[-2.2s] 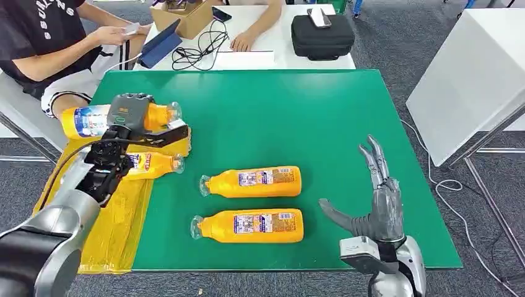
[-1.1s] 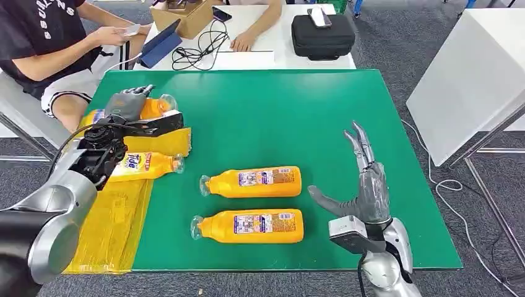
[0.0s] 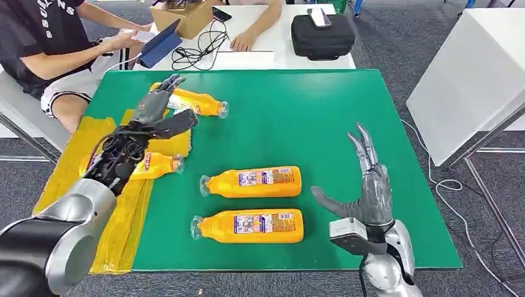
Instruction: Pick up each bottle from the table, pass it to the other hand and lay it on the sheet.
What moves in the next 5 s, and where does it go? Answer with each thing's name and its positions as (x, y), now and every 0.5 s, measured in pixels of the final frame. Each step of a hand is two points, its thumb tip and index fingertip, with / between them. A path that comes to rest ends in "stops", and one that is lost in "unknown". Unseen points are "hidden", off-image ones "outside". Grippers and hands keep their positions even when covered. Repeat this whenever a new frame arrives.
orange detergent bottle: (187, 101) (184, 104) (182, 108) (180, 111) (181, 112) (171, 87) (163, 69) stops
orange detergent bottle: (129, 167) (129, 167) (129, 167) (129, 167) (129, 167) (129, 167) (128, 147) (126, 114) (123, 81) (122, 72) (123, 71)
orange detergent bottle: (253, 182) (253, 182) (253, 182) (253, 182) (253, 183) (253, 183) (253, 183) (253, 182) (253, 181) (256, 176) (276, 139)
left robot hand: (185, 125)/(185, 78) (186, 148)/(178, 96) (188, 171)/(170, 115) (191, 190)/(165, 130) (194, 190)/(168, 131) (193, 186)/(167, 128) (192, 182)/(166, 123) (193, 178)/(168, 117) (194, 175)/(169, 112) (195, 174)/(168, 112) (202, 182)/(181, 126)
right robot hand: (312, 189)/(348, 135) (301, 190)/(321, 137) (290, 190)/(293, 139) (278, 185)/(272, 135) (272, 179)/(271, 132) (273, 187)/(270, 147) (275, 191)/(271, 155) (277, 192)/(274, 159) (279, 194)/(277, 163) (282, 189)/(279, 161) (289, 170)/(305, 138)
human hand on the left: (136, 32)/(143, 41) (136, 36)/(143, 43) (136, 40)/(143, 45) (130, 42)/(138, 48) (150, 74)/(150, 91) (162, 88)/(173, 104) (151, 83)/(170, 96) (139, 86)/(159, 100) (128, 88)/(147, 103) (123, 87)/(142, 101) (121, 86)/(140, 99)

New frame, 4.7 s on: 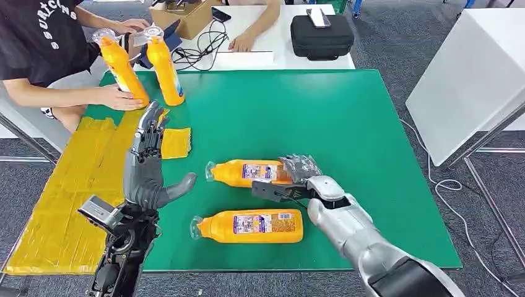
orange detergent bottle: (258, 173) (288, 116) (279, 123) (261, 134) (214, 154) (208, 165) (208, 173) (200, 164) (175, 145) (159, 135) (146, 129)
left robot hand: (195, 175)/(168, 112) (207, 186)/(189, 135) (223, 179)/(209, 126) (235, 173)/(223, 119) (233, 173)/(221, 119) (229, 179)/(221, 129) (228, 186)/(221, 149) (221, 177)/(211, 142) (202, 155)/(177, 119) (184, 145)/(170, 110) (169, 140)/(168, 106)
right robot hand: (283, 186)/(280, 159) (294, 160)/(322, 124) (283, 167)/(312, 132) (266, 177)/(294, 140) (230, 193)/(244, 151) (220, 201)/(230, 160) (220, 209)/(229, 168) (237, 207)/(248, 162) (273, 203)/(290, 151) (309, 217)/(332, 161) (337, 230)/(365, 173)

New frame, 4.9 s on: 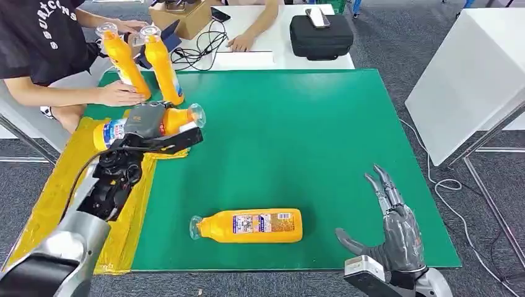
orange detergent bottle: (148, 128) (142, 132) (136, 137) (135, 140) (138, 142) (135, 140) (113, 116) (92, 92) (89, 78) (95, 74) (99, 73)
orange detergent bottle: (249, 226) (249, 226) (249, 226) (249, 226) (249, 226) (249, 226) (249, 225) (249, 225) (246, 216) (244, 213) (244, 211)
left robot hand: (171, 139)/(170, 104) (165, 144)/(163, 112) (159, 148)/(157, 119) (161, 151)/(158, 122) (169, 151)/(163, 121) (177, 154)/(168, 121) (191, 167)/(173, 130) (205, 179)/(178, 138) (214, 186)/(186, 140) (224, 185)/(196, 137) (232, 182)/(204, 134)
right robot hand: (337, 231)/(365, 174) (336, 226)/(364, 169) (336, 221)/(364, 165) (334, 219)/(361, 164) (332, 220)/(356, 164) (326, 222)/(347, 167) (307, 230)/(320, 177) (287, 237)/(293, 187) (270, 233)/(275, 183) (260, 229)/(261, 182) (258, 225)/(256, 183)
human hand on the left: (124, 82)/(143, 94) (124, 82)/(143, 94) (125, 82)/(143, 94) (120, 86)/(135, 97) (113, 93)/(121, 102) (106, 98)/(110, 106) (99, 97)/(110, 108) (92, 96)/(110, 109) (93, 94)/(112, 107) (95, 91)/(112, 104) (97, 91)/(113, 103)

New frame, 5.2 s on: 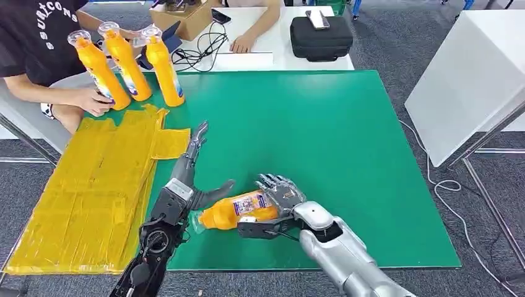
orange detergent bottle: (244, 209) (251, 198) (291, 177) (346, 156) (334, 149) (264, 147) (220, 158) (204, 165) (204, 166) (200, 167) (189, 156)
left robot hand: (234, 181)/(206, 133) (228, 183)/(202, 140) (209, 181)/(190, 144) (203, 168)/(188, 133) (224, 171)/(212, 127) (234, 172)/(224, 122) (226, 179)/(218, 123) (224, 179)/(214, 131) (222, 178)/(212, 134) (217, 179)/(212, 144) (206, 158)/(196, 126)
right robot hand: (258, 222)/(256, 182) (267, 215)/(269, 183) (290, 202)/(311, 177) (318, 187)/(360, 170) (304, 178)/(348, 164) (254, 181)/(289, 152) (221, 193)/(244, 154) (213, 202)/(227, 160) (212, 204)/(227, 162) (211, 204)/(224, 162) (224, 195)/(247, 135)
middle human hand: (136, 37)/(148, 32) (134, 34)/(145, 33) (132, 36)/(143, 34) (129, 34)/(140, 34) (128, 26)/(138, 31) (137, 17)/(143, 26) (143, 17)/(149, 22) (142, 22)/(152, 23) (138, 29)/(150, 27) (138, 30)/(149, 30) (138, 31)/(149, 31)

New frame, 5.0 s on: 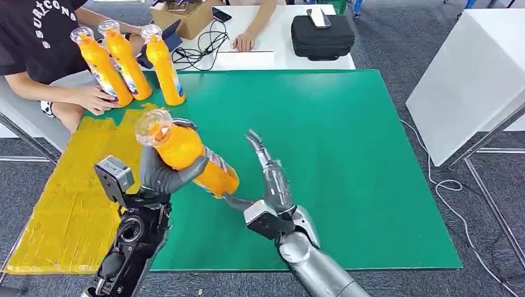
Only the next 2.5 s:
orange detergent bottle: (189, 156) (175, 131) (161, 106) (153, 103) (124, 116) (131, 130)
left robot hand: (206, 158)/(196, 126) (201, 139)/(196, 105) (195, 121)/(195, 84) (180, 119)/(191, 89) (156, 128)/(162, 98) (158, 142)/(164, 109)
right robot hand: (224, 195)/(247, 135) (264, 212)/(294, 155) (304, 228)/(342, 175) (301, 217)/(337, 161) stops
human hand on the left: (100, 88)/(117, 100) (99, 86)/(116, 98) (98, 84)/(114, 96) (97, 87)/(108, 98) (85, 99)/(89, 107) (84, 113)/(80, 122)

